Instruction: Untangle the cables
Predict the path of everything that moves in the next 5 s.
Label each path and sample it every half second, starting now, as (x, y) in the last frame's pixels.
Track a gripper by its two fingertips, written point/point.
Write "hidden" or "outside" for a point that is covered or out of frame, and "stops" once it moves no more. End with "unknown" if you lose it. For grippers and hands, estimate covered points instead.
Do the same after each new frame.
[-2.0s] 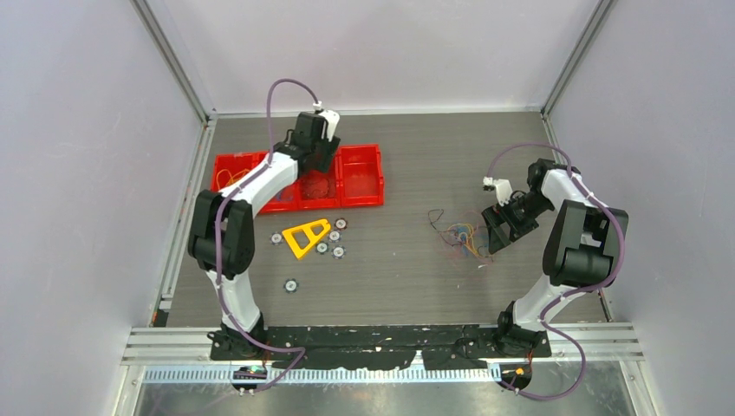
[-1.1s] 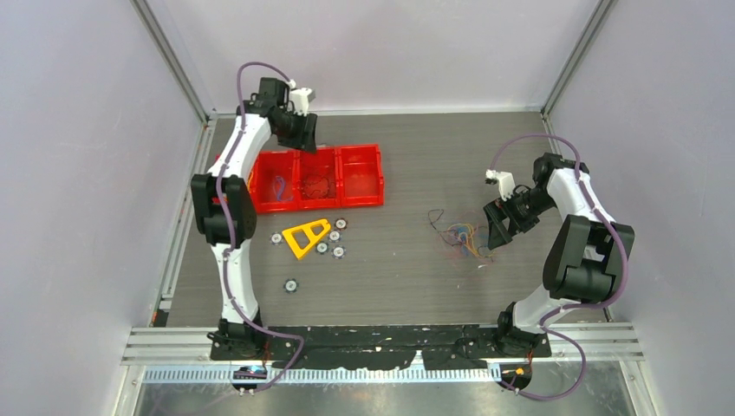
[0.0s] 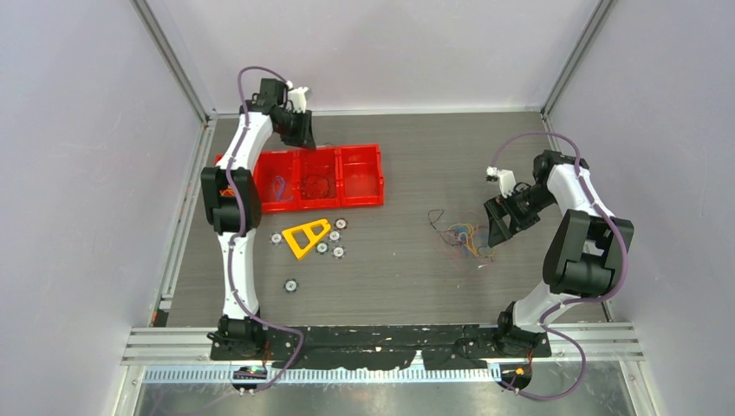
robot's left gripper: (310, 147)/(316, 147) (312, 158)/(312, 158) (309, 149)/(321, 152) (328, 148)/(340, 150) (331, 149)/(334, 149) (331, 148)/(337, 148) (331, 164)/(332, 164) (330, 170)/(330, 170) (323, 165)/(331, 164) (303, 153)/(317, 165) (311, 208)/(310, 223)

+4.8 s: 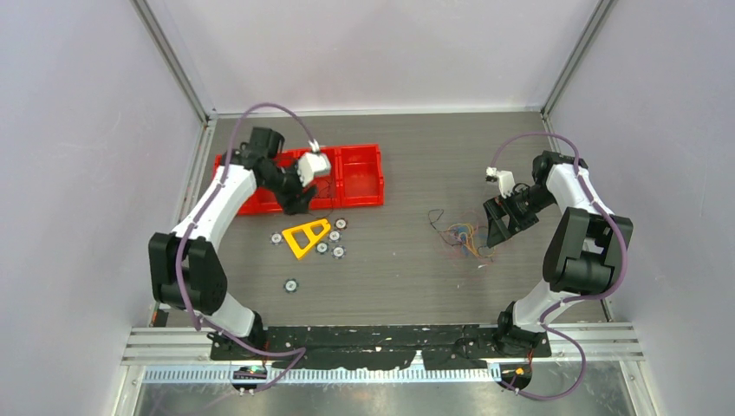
black cable: (446, 228) (446, 228) (446, 228) (446, 228) (446, 228) (446, 228) (446, 228) (432, 236) (417, 245) (405, 251) (400, 243)
blue cable: (464, 238) (464, 238) (464, 238) (464, 238) (464, 238) (464, 238) (464, 238) (451, 232) (435, 226) (424, 226) (420, 215)
pink cable: (466, 241) (466, 241) (466, 241) (466, 241) (466, 241) (466, 241) (466, 241) (454, 241) (439, 240) (429, 235) (424, 228)
orange cable: (472, 239) (472, 239) (472, 239) (472, 239) (472, 239) (472, 239) (472, 239) (458, 232) (441, 223) (430, 220) (427, 210)
robot's left gripper: (303, 194)/(309, 211) (317, 207)/(313, 221) (315, 213)/(314, 217) (319, 190)/(318, 190) (318, 173)/(318, 174) (320, 173)/(320, 189) (304, 139)/(315, 174) (313, 157)/(336, 180) (344, 197)/(364, 208) (370, 223)/(385, 230) (383, 238)/(391, 241)
robot's right gripper: (489, 245)/(508, 234) (489, 245)/(507, 235) (489, 245)/(507, 235) (489, 245)/(508, 235) (489, 246)/(507, 236) (489, 246)/(507, 236) (489, 244)/(508, 234) (469, 248)/(487, 235) (448, 232)/(448, 231) (435, 225)/(436, 225) (431, 216)/(432, 215)

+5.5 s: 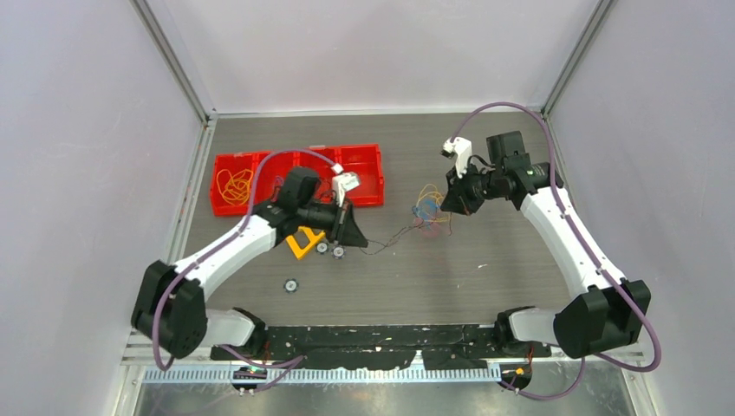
black cable: (392, 240) (370, 245) (316, 258) (299, 256) (307, 232) (319, 202) (317, 188) (294, 161) (300, 163) (305, 167) (300, 164)
blue cable: (427, 210) (441, 218) (389, 247) (391, 252) (397, 247) (397, 243) (404, 242) (414, 245) (422, 246) stops
pink cable: (431, 223) (433, 231) (440, 235) (458, 242) stops
orange cable: (432, 203) (464, 211) (491, 213) (503, 217) (498, 225) (489, 234) stops
robot's left gripper: (368, 243)/(368, 243) (313, 243)/(314, 243) (268, 246)/(269, 246) (248, 254)/(249, 254) (261, 177)/(261, 178) (282, 175)/(283, 176) (280, 166)/(281, 166) (220, 143)/(221, 143) (237, 142)/(238, 142) (269, 132)/(270, 133) (267, 131)/(267, 131)
robot's right gripper: (443, 207)/(444, 206) (505, 198)/(506, 197) (533, 206)/(534, 206) (540, 210)/(541, 210) (515, 217)/(522, 213) (421, 236)/(433, 214) (369, 239)/(382, 228) (396, 235)/(396, 234) (410, 231)/(411, 230) (410, 234)/(411, 234) (411, 237)/(411, 237)

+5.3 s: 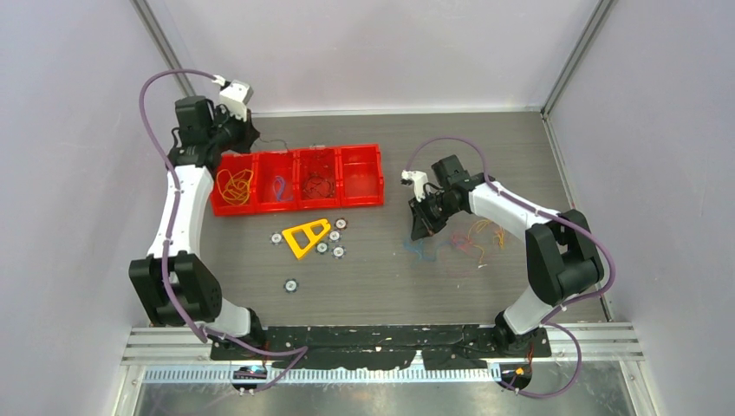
black cable: (297, 162) (314, 178) (318, 183) stops
blue cable: (425, 248) (425, 248) (429, 247) (430, 247) (430, 247) (429, 247) (425, 247) (404, 235) (397, 216) (394, 216) (376, 215)
pink cable: (462, 244) (462, 244) (462, 244) (462, 244) (462, 244) (462, 244) (462, 244) (462, 244) (431, 243) stops
orange cable: (488, 234) (488, 234) (488, 234) (488, 234) (488, 234) (488, 234) (488, 234) (488, 234) (456, 237) (451, 238) (450, 238)
robot's left gripper: (259, 132)/(260, 133) (297, 142)/(297, 142) (290, 140)/(291, 140) (305, 137)/(306, 138) (322, 172)/(323, 173) (321, 168)/(322, 169) (298, 146)/(323, 163) (325, 186)/(344, 208) (370, 195)/(381, 217) (393, 209)/(394, 210) (364, 205)/(364, 206)
robot's right gripper: (413, 238)/(414, 237) (414, 237)/(414, 237) (420, 236)/(421, 235) (421, 236)/(422, 236) (424, 237)/(425, 236) (426, 238)/(426, 238) (422, 236)/(422, 236) (388, 217)/(388, 216) (378, 184)/(378, 184) (376, 182)/(376, 181) (417, 221)/(433, 204)

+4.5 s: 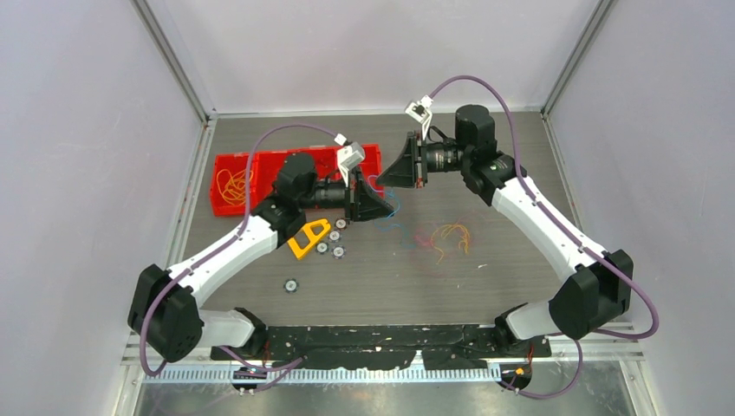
blue cable: (394, 216) (376, 215) (347, 199) (317, 188) (291, 175) (280, 174) (278, 178) (279, 180) hidden (279, 180) (279, 180)
pink cable: (426, 241) (428, 242) (430, 240) (435, 233) (436, 227) (433, 226) (429, 224) (422, 219) (411, 222) (409, 232) (410, 238)
orange cable: (451, 238) (450, 238) (447, 238) (449, 237) (452, 237) (451, 237) (447, 237) (437, 237) (419, 241) (412, 247) (412, 251)
robot's left gripper: (393, 210)/(393, 210) (363, 206)/(364, 206) (347, 192)/(347, 192) (305, 180)/(306, 180) (295, 159)/(296, 160) (279, 150)/(280, 151) (268, 163)/(283, 167) (272, 147)/(292, 161) (381, 226)/(389, 249) (392, 223)/(393, 224) (384, 223)/(385, 224)
robot's right gripper: (377, 181)/(377, 181) (419, 230)/(434, 212) (420, 248)/(423, 243) (445, 239)/(446, 238) (431, 227)/(432, 226) (430, 229)/(430, 228) (429, 229)/(430, 228) (418, 224)/(418, 223) (410, 221)/(410, 220) (412, 228)/(419, 219) (395, 232)/(411, 216)

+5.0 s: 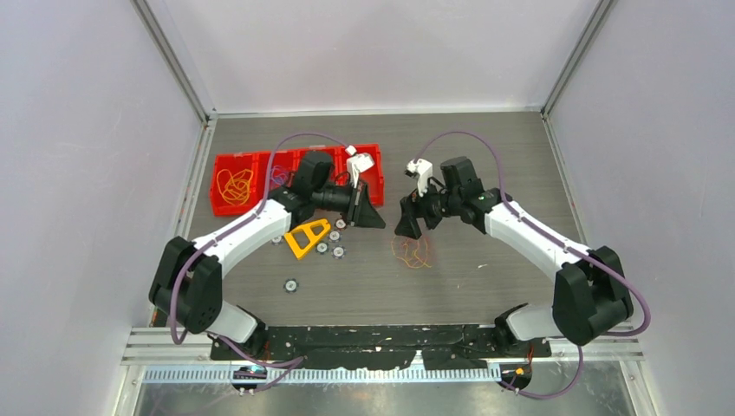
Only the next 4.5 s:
pink cable: (410, 239) (393, 213) (365, 172) (352, 137) (342, 113) (330, 100) (338, 115) (346, 129) (330, 153) (341, 140)
orange cable: (412, 251) (412, 251) (412, 247) (422, 238) (444, 229) (449, 230) (448, 235) (446, 240) stops
robot's left gripper: (384, 224)/(385, 224) (362, 184)/(362, 185) (318, 119)/(318, 120) (308, 67)/(309, 68) (267, 23)/(268, 24) outside (223, 0)/(224, 1) (306, 41)/(306, 41) (336, 83)/(337, 83) (330, 66)/(331, 66)
robot's right gripper: (396, 232)/(411, 216) (399, 234)/(406, 229) (408, 242)/(416, 236) (422, 239)/(422, 238) (458, 234)/(458, 233) (465, 231)/(466, 230) (460, 238)/(466, 232) (445, 231)/(461, 217) stops

